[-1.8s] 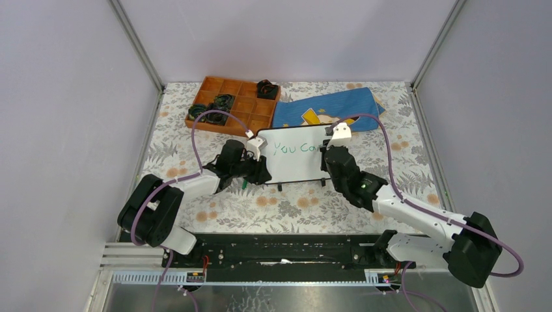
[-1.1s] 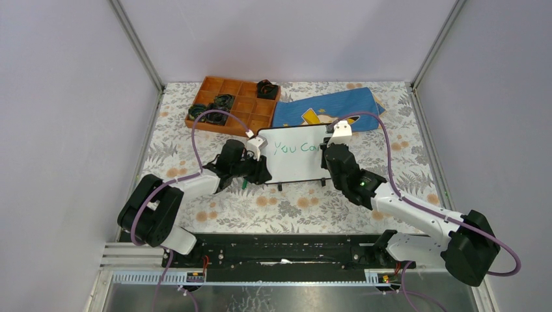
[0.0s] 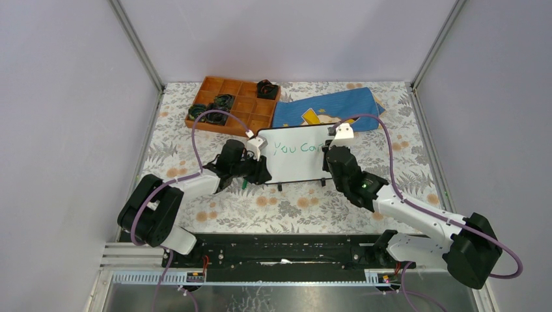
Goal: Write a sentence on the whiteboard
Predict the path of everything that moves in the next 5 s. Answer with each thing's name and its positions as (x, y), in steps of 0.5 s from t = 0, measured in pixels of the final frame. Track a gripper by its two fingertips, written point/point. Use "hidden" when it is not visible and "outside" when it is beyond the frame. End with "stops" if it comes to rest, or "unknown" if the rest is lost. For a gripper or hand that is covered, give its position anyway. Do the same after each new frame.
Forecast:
marker pen: (326, 149) (329, 151) (323, 158) (303, 173) (292, 177) (288, 175) stops
robot's right gripper: (327, 150)/(329, 150) (328, 153)/(329, 153) (327, 150)/(329, 150) (300, 170)/(301, 169) (290, 174)/(291, 173) (288, 168)/(289, 168) (288, 168)/(289, 167) (287, 169)/(289, 168) (286, 169)/(287, 168) (286, 171)/(288, 171) (286, 174)/(288, 174)

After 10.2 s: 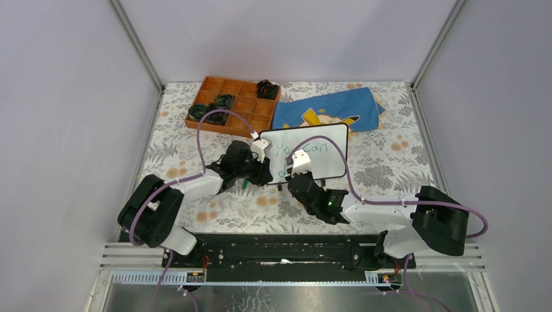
marker pen: (288, 175) (290, 174) (291, 175) (293, 174) (296, 173) (311, 174) (310, 176) stops
robot's right gripper: (293, 175)/(294, 174) (295, 174)/(297, 173) (298, 175)/(299, 175) (296, 176)/(297, 176) (294, 174)/(296, 174) (314, 172)/(315, 171) (312, 174)/(313, 173) stops

